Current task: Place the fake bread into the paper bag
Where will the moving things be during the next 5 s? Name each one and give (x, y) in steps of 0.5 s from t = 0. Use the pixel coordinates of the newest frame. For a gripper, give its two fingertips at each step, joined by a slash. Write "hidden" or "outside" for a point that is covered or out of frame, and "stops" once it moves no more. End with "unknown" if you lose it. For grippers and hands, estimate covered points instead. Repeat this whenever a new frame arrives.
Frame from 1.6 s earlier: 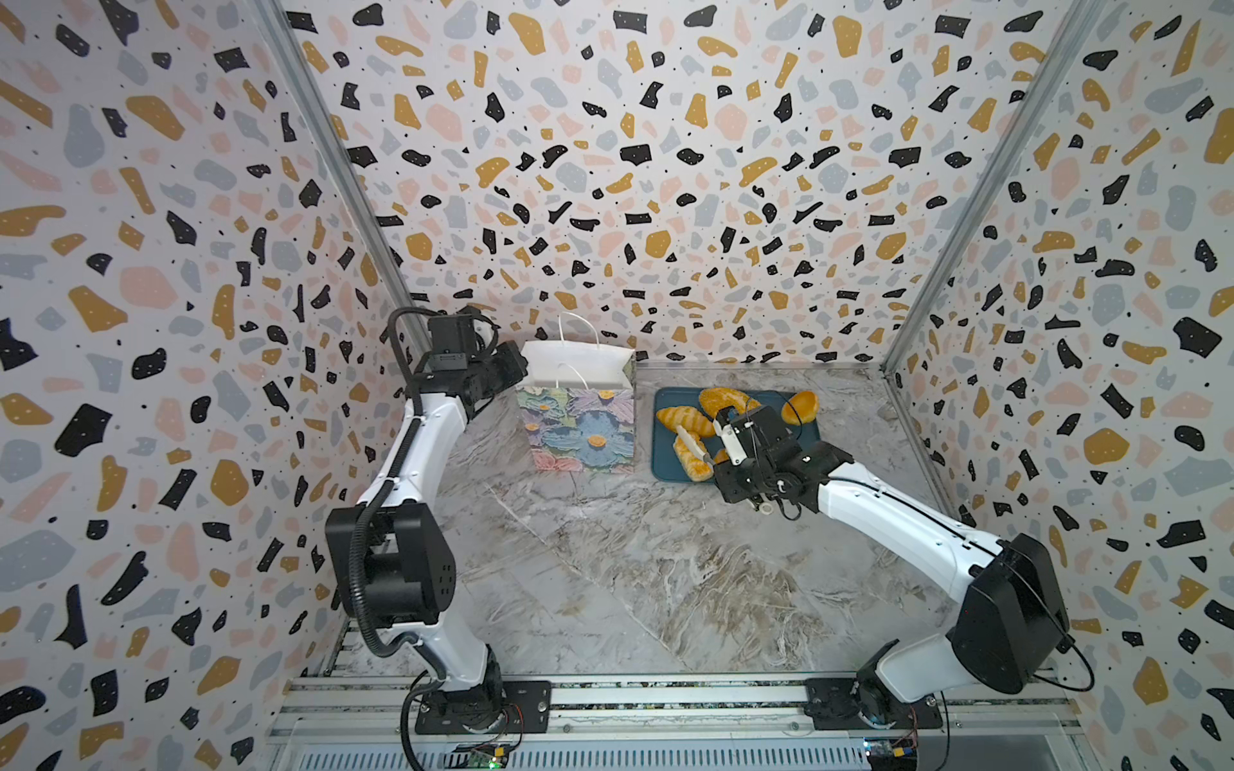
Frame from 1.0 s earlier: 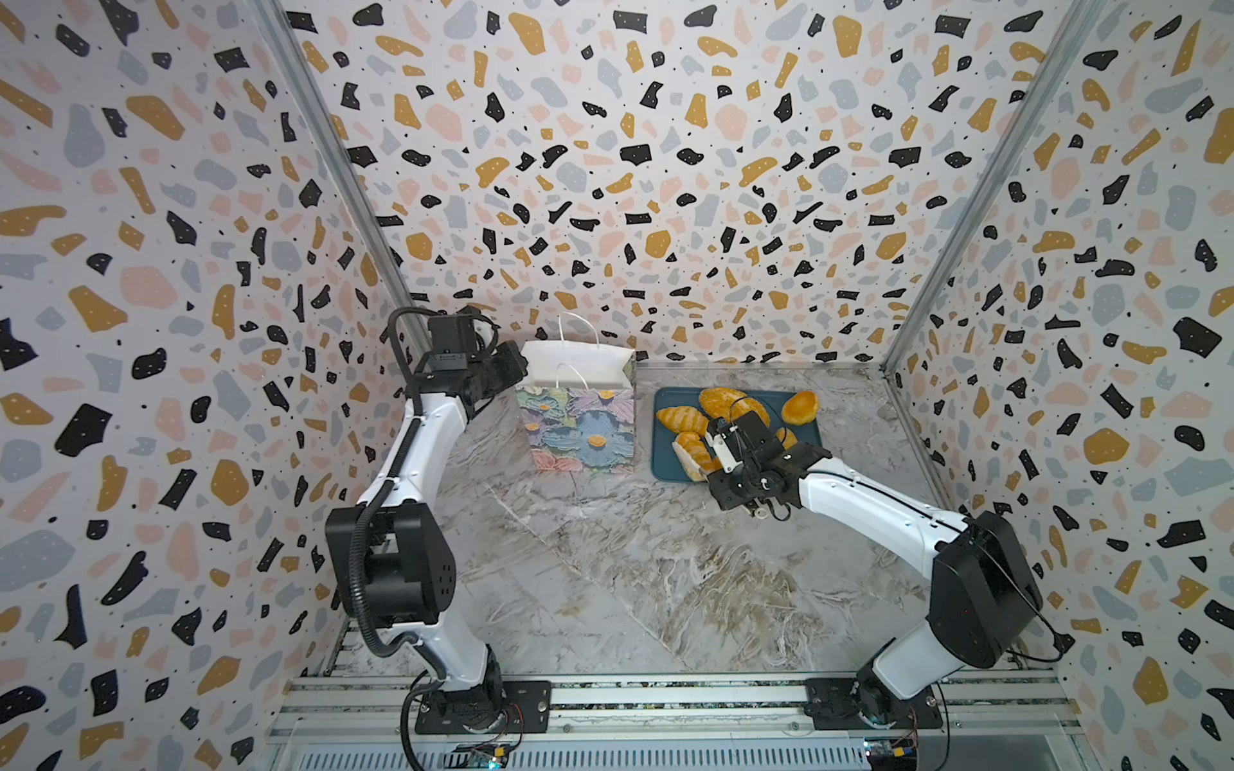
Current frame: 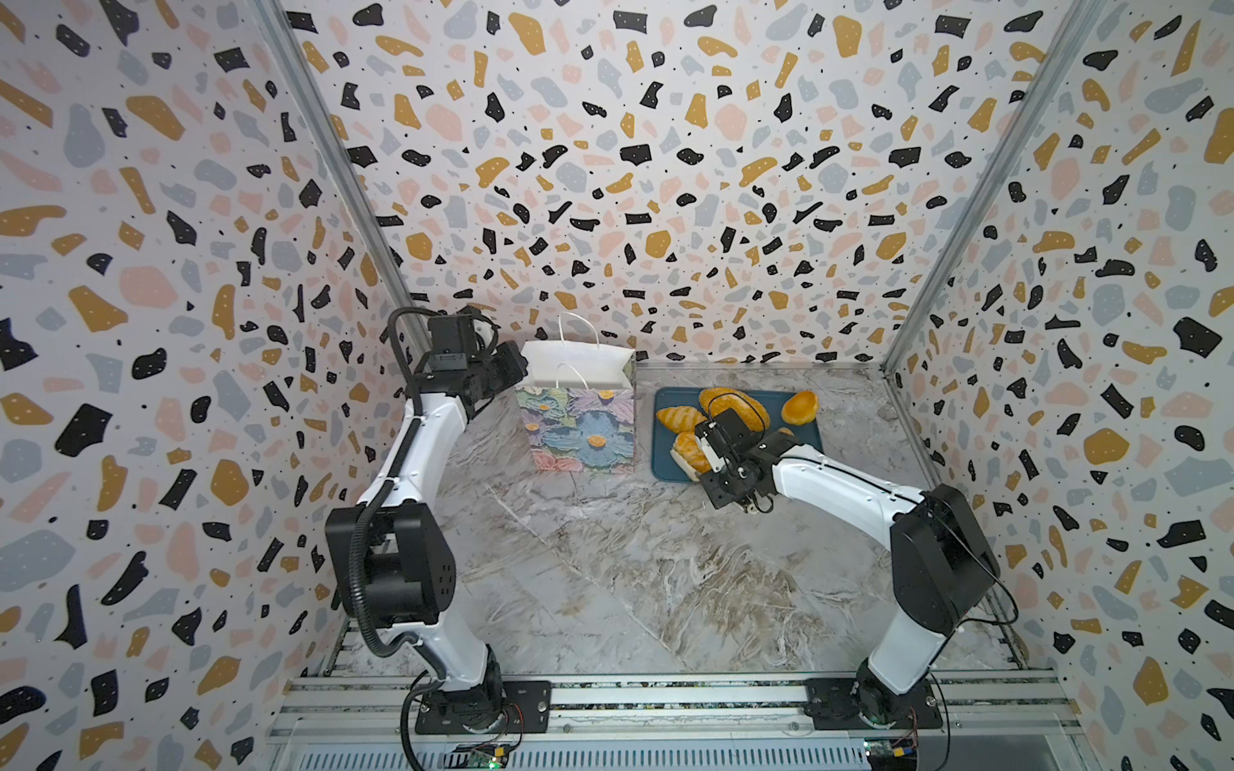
ridged bread roll: (690, 455) (690, 455) (690, 455) (690, 455) (692, 452) (694, 446) (694, 434) (691, 408) (690, 380) (688, 369) (678, 348)
white-tipped tongs: (706, 470) (703, 470) (701, 469) (700, 468) (703, 468) (709, 468) (712, 461) (712, 443) (712, 422) (709, 414) (700, 398)
robot's right gripper: (709, 493)/(731, 482) (709, 494)/(730, 483) (709, 493)/(725, 484) (707, 491)/(719, 484) (710, 491)/(721, 485) (712, 489)/(722, 485) (710, 480)/(720, 477) (706, 462)/(716, 458) (705, 440)/(714, 437) (701, 433)/(710, 430) (693, 416)/(702, 413)

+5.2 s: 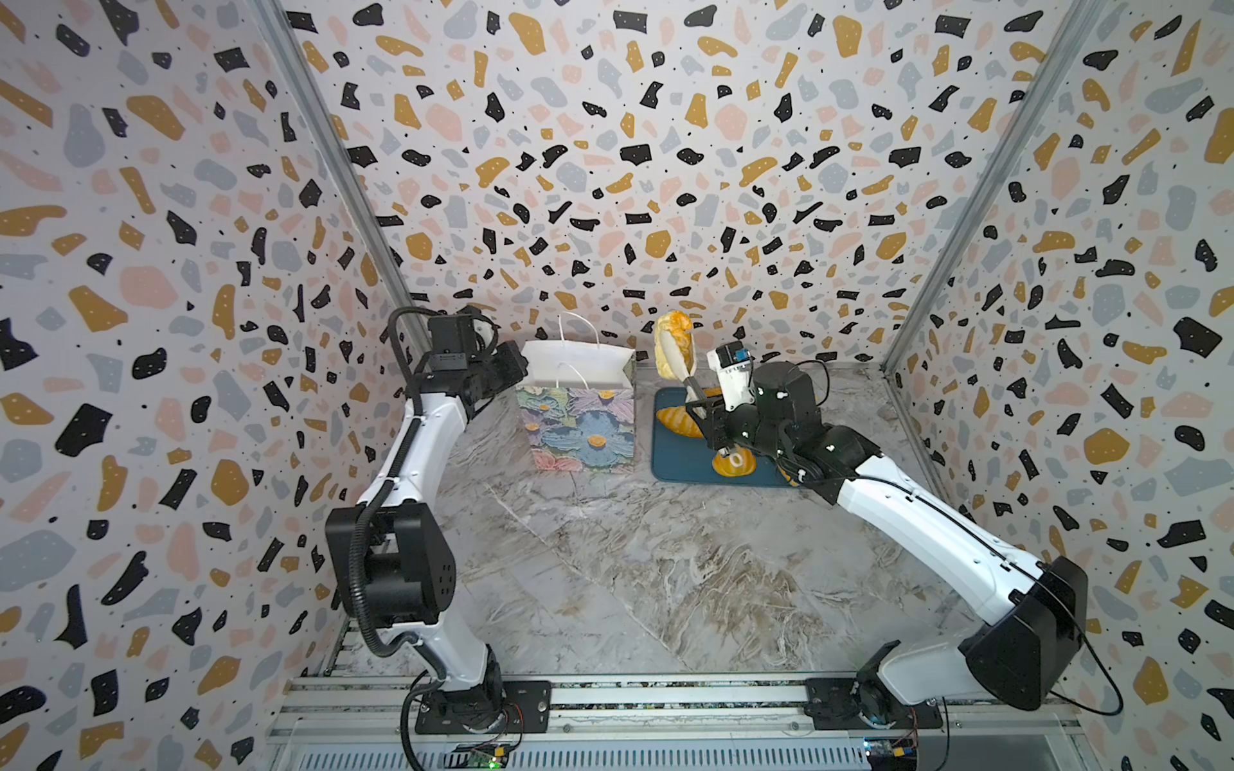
ridged bread roll: (673, 339) (644, 336) (619, 327) (602, 331) (594, 337) (584, 345) (588, 355) (604, 377) hidden hidden hidden
white-tipped tongs: (696, 391) (671, 388) (650, 380) (634, 380) (625, 383) (615, 390) (613, 391) (615, 387) (616, 384) (627, 377) (657, 372)
robot's right gripper: (686, 407)/(695, 404) (662, 406)/(672, 403) (643, 399)/(652, 394) (628, 395)/(637, 390) (620, 400)/(629, 395) (610, 405)/(621, 398) (607, 406)/(625, 394) (608, 405)/(627, 393) (613, 401)/(633, 389) (616, 395)/(636, 383) (645, 386)/(667, 375)

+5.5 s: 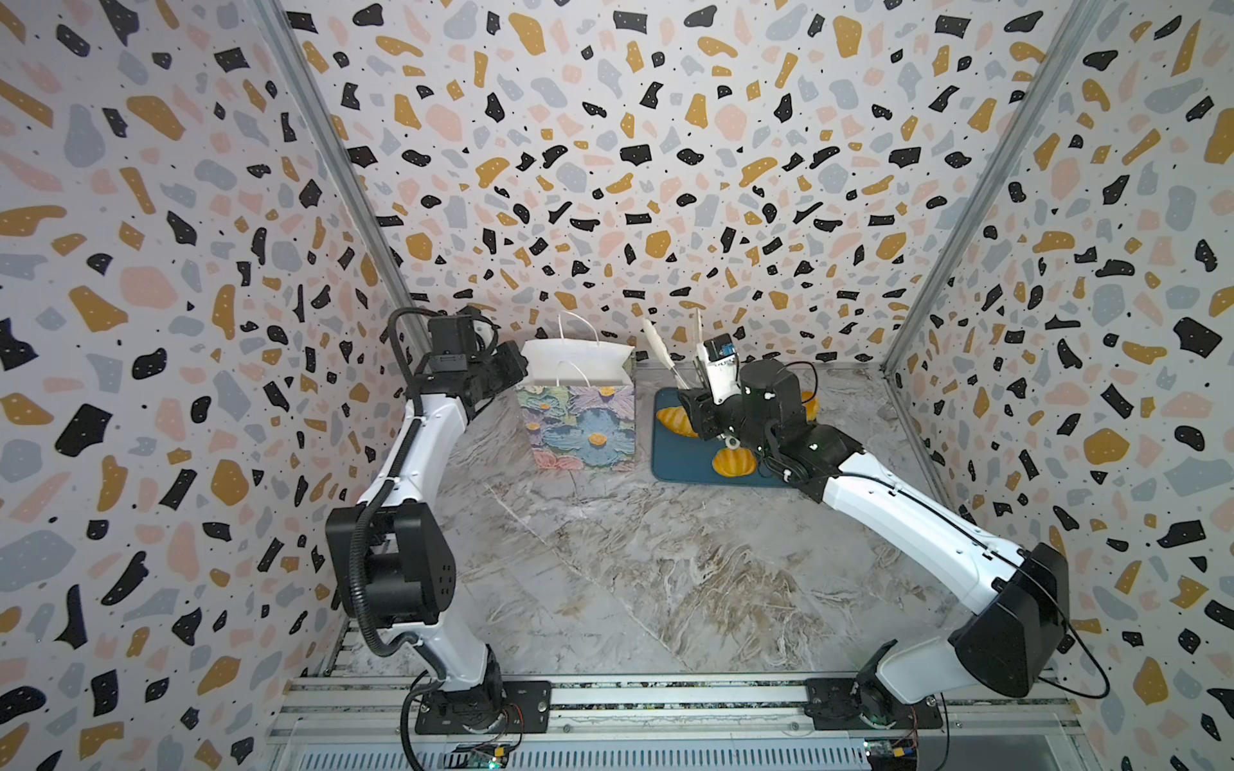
white-tipped tongs: (694, 382) (717, 385) (730, 407) (742, 428) (745, 444) (746, 458) (746, 471) stops
robot's right gripper: (679, 393)/(701, 384) (701, 401)/(724, 394) (722, 426)/(745, 421) (734, 447)/(758, 442) (741, 468)/(765, 463) (743, 480)/(768, 475) (743, 493)/(768, 488) (743, 503)/(769, 497) stops

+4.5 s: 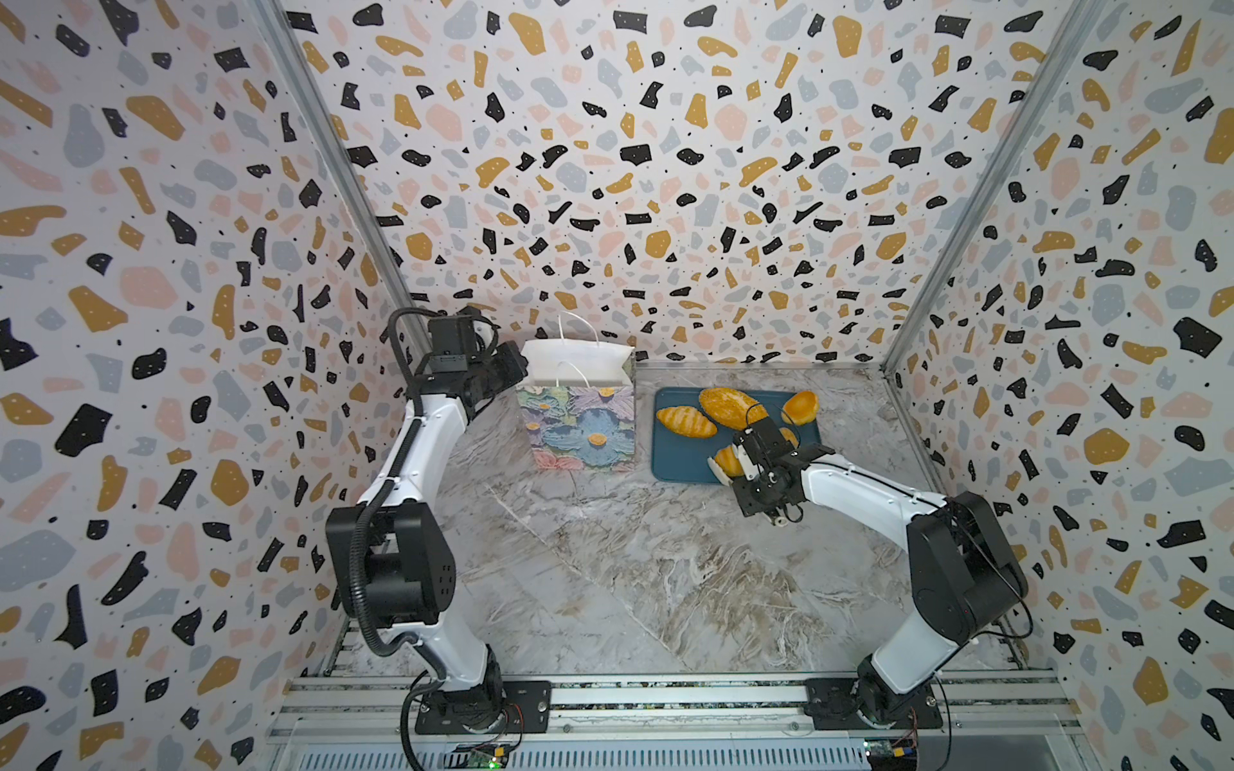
round bread bun: (733, 461) (735, 459) (735, 448) (736, 435) (733, 421) (724, 405) (708, 393) (693, 377) (675, 361) (646, 350) (617, 347)
white-tipped tongs: (742, 478) (744, 476) (746, 469) (747, 461) (745, 451) (738, 439) (723, 432) (711, 420) (697, 407) (671, 397) (646, 393)
robot's right gripper: (742, 502)/(763, 495) (745, 499)/(760, 495) (746, 496)/(758, 493) (744, 482)/(755, 479) (738, 468)/(748, 467) (728, 456)/(738, 455) (713, 450)/(722, 448) (700, 438)/(709, 436) (683, 424)/(691, 422) (659, 413)/(668, 410) (633, 413)/(642, 410)

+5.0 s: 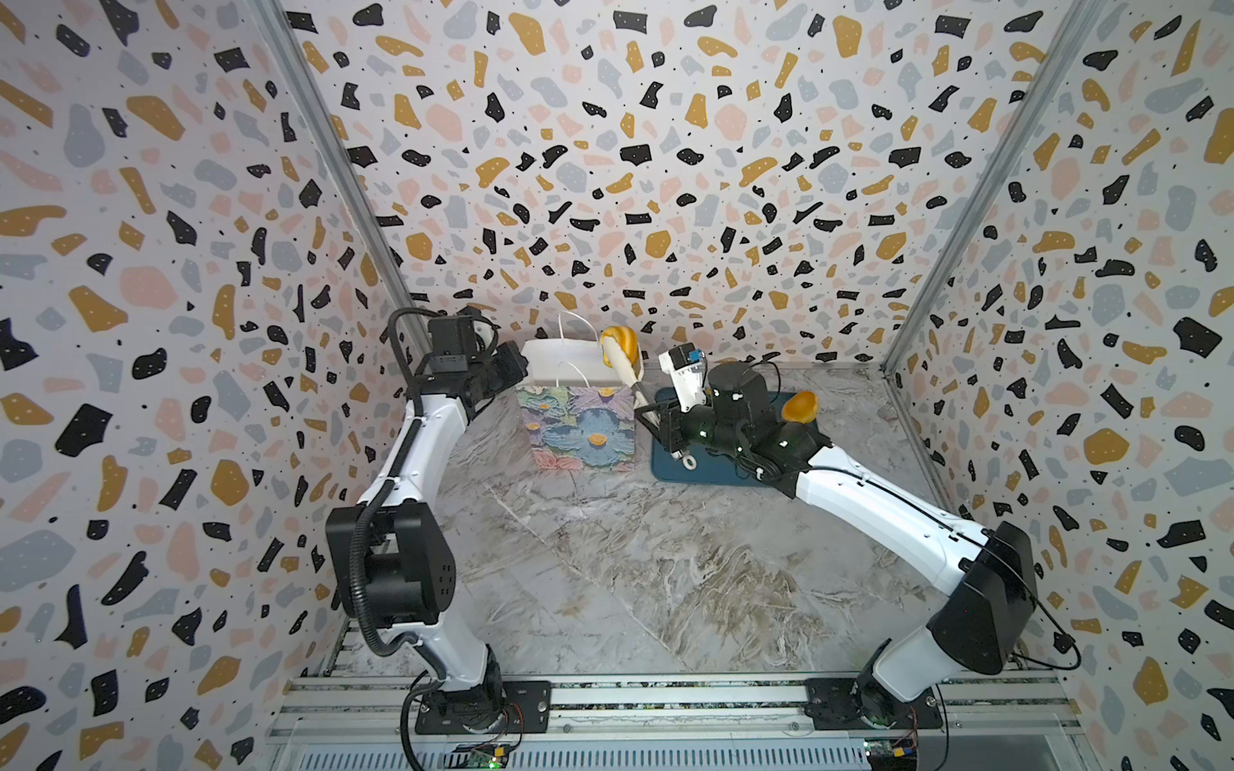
round bread bun: (619, 347) (596, 351) (580, 353) (575, 357) hidden hidden hidden hidden hidden hidden hidden
white-tipped tongs: (648, 393) (625, 395) (610, 396) (604, 396) (606, 394) (615, 389) (645, 382) (676, 394) (708, 405) (741, 417) (766, 430)
robot's right gripper: (635, 413)/(644, 410) (613, 414)/(621, 411) (597, 411)/(605, 408) (592, 414)/(607, 409) (592, 412)/(615, 404) (603, 402)/(628, 394) (628, 405)/(655, 396) (665, 412)/(692, 404) (695, 424)/(723, 419) (729, 435)/(758, 431) (756, 448)/(786, 447)

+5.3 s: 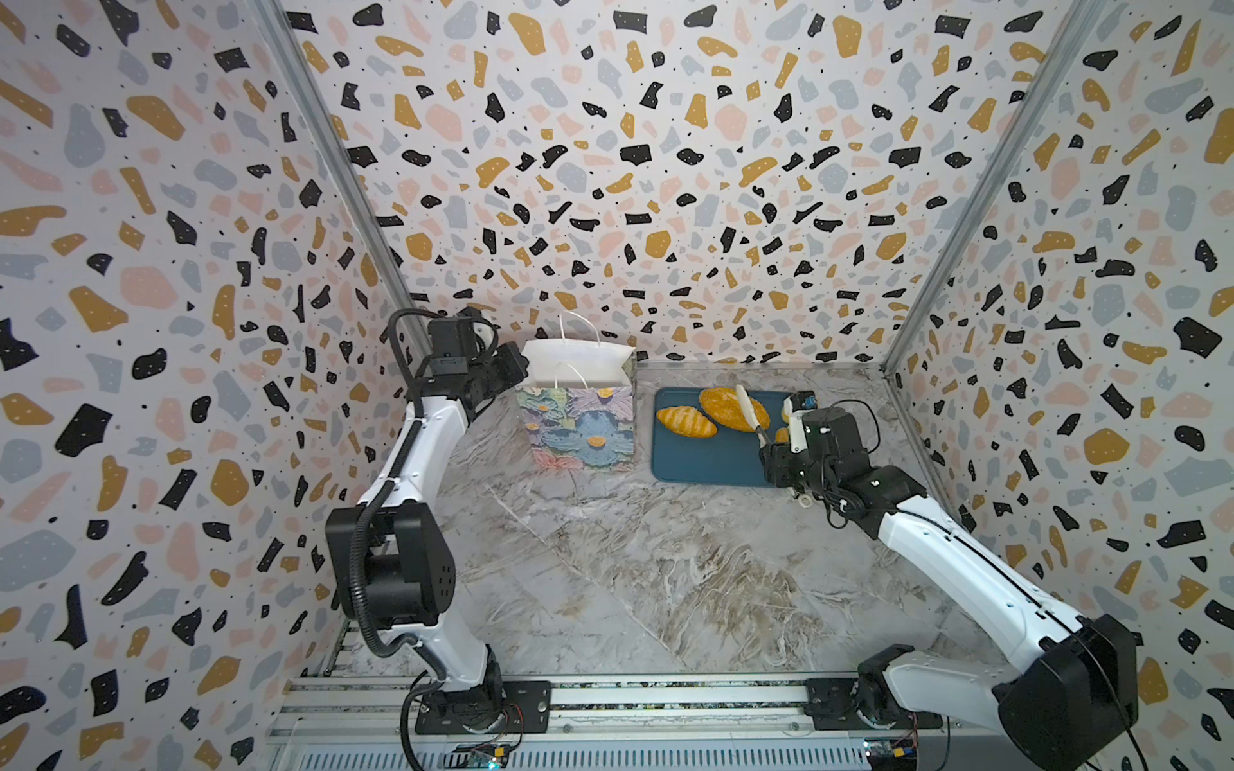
white-tipped tongs: (775, 436) (788, 445) (799, 454) (799, 461) (795, 467) (793, 468) (794, 468) (798, 468) (798, 465) (798, 460) (798, 455)
robot's right gripper: (763, 452)/(792, 451) (775, 465)/(804, 465) (787, 471)/(817, 474) (788, 479)/(818, 482) (786, 489)/(816, 491) (785, 488)/(814, 488) (787, 489)/(812, 488) (792, 484)/(806, 484) (789, 483)/(800, 483) (788, 471)/(798, 473) (785, 468)/(794, 469)

